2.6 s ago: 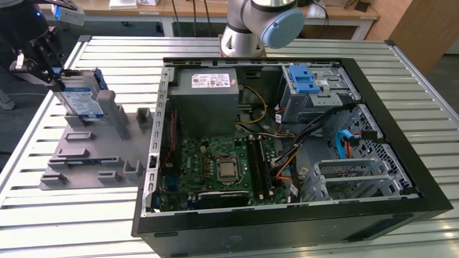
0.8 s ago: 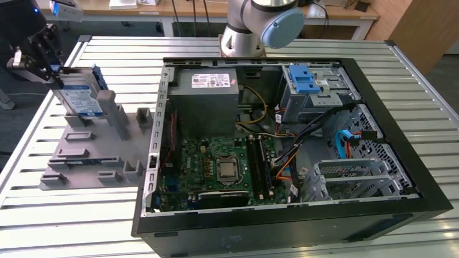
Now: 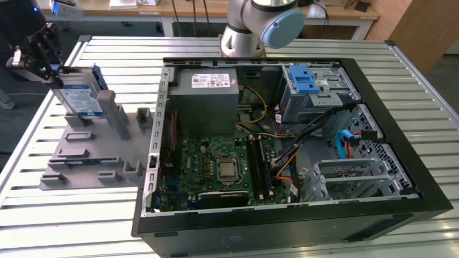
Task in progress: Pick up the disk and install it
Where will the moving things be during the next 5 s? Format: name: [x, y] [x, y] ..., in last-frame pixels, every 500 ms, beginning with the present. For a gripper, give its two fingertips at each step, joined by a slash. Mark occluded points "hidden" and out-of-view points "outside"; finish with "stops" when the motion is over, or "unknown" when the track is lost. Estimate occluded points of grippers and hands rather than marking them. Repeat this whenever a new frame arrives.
hard disk in blue caddy: [80, 94] [80, 93] [79, 92] [78, 90] [77, 89] [76, 88] [75, 86] [74, 85] [74, 83] stops
black robot gripper: [57, 88]/[60, 81] [56, 87]/[59, 80] [55, 86]/[58, 79] [54, 84]/[57, 77] [53, 83]/[56, 76] [52, 81]/[55, 74] [51, 80]/[54, 73] [50, 78]/[53, 71] [49, 77]/[52, 70] stops

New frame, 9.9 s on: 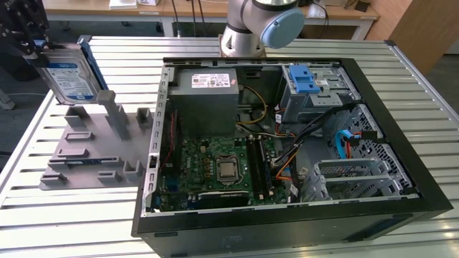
hard disk in blue caddy: [68, 74] [67, 73] [66, 71] [65, 69] [63, 67] [62, 65] [61, 63] [59, 60] [57, 57] [54, 53] [52, 48]
black robot gripper: [42, 67]/[45, 59] [41, 66]/[44, 59] [39, 63]/[42, 56] [38, 61]/[41, 54] [36, 59]/[40, 52] [34, 57]/[38, 49] [33, 54]/[36, 47] [31, 51]/[34, 44] [28, 47]/[31, 40] [25, 43]/[29, 36] [21, 38]/[25, 31]

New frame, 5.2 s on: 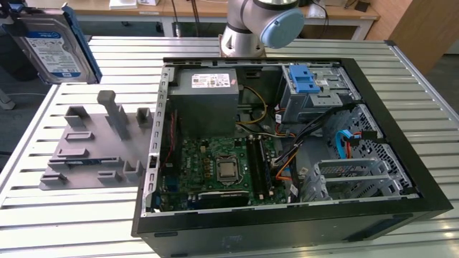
hard disk in blue caddy: [51, 47] [48, 42] [44, 36] [40, 29] [37, 24] [34, 18] [32, 14] [29, 10] [30, 8] [34, 7] [38, 7]
black robot gripper: [20, 36]/[24, 29] [16, 30]/[20, 23] [11, 24]/[16, 16] [6, 16]/[11, 9] [3, 10]/[7, 4] [1, 6]/[4, 1] outside outside outside outside outside

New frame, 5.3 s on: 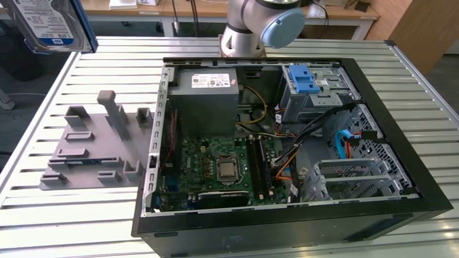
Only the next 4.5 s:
hard disk in blue caddy: [41, 6] [50, 7] [60, 7] [70, 7] [76, 9] [76, 13] [79, 16] [85, 18] [94, 20] [103, 21]

